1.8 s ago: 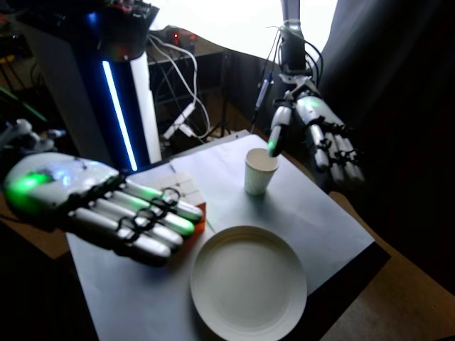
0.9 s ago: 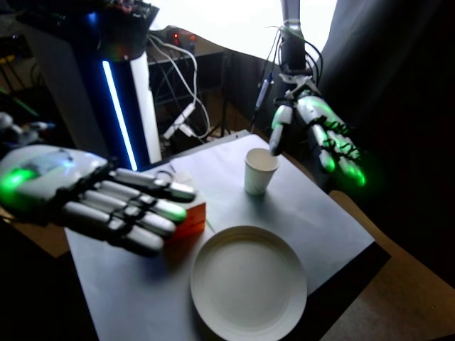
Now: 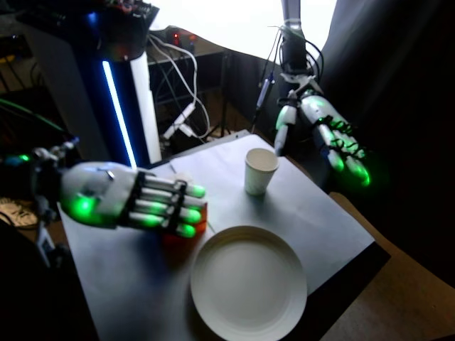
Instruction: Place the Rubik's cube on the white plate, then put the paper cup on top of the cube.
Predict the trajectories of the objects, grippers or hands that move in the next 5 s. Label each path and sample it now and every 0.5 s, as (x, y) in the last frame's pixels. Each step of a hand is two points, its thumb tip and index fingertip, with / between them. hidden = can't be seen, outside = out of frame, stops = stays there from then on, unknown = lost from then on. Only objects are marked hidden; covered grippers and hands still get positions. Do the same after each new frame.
Rubik's cube: (178, 208) (182, 209) (176, 203) (205, 217) (236, 256) (243, 270) stops
left robot hand: (154, 186)/(205, 192) (162, 189)/(210, 202) (158, 180)/(199, 200) (181, 186)/(232, 200) (211, 226)/(268, 258) (214, 231)/(290, 259) (203, 217)/(290, 237) (157, 196)/(238, 208) (128, 186)/(190, 199) (123, 184)/(167, 204) (126, 186)/(168, 207)
right robot hand: (278, 155)/(340, 170) (279, 156)/(339, 170) (279, 156)/(338, 171) (279, 157)/(340, 171) (280, 154)/(344, 169) (281, 155)/(344, 168) (280, 154)/(342, 168) (275, 149)/(336, 160) (258, 142)/(313, 154) (240, 141)/(286, 158) (247, 159)/(285, 180)

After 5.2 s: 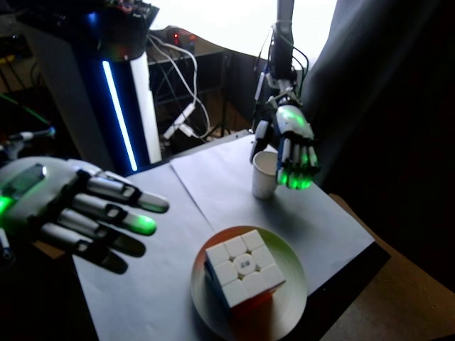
white paper cup: (267, 175) (267, 169) (279, 158) (287, 170) (294, 183) (285, 208) (265, 229) (257, 234) (258, 235) (252, 236) (252, 238)
left robot hand: (126, 186)/(168, 207) (127, 185)/(170, 205) (127, 187)/(168, 208) (128, 187)/(171, 207) (129, 188)/(173, 205) (131, 190)/(175, 206) (132, 190)/(177, 206) (133, 190)/(178, 206) (135, 190)/(179, 207) stops
right robot hand: (252, 163)/(282, 184) (250, 160)/(272, 177) (257, 151)/(281, 163) (264, 160)/(293, 169) (271, 170)/(305, 175) (261, 190)/(300, 197) (241, 207)/(277, 224) (234, 212)/(264, 236) (235, 214)/(261, 241) (230, 216)/(261, 259) (228, 214)/(270, 274)

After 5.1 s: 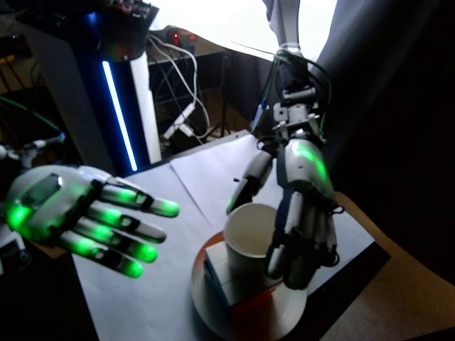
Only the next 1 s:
right robot hand: (228, 214)/(272, 277) (234, 180)/(293, 227) (239, 146)/(314, 178)

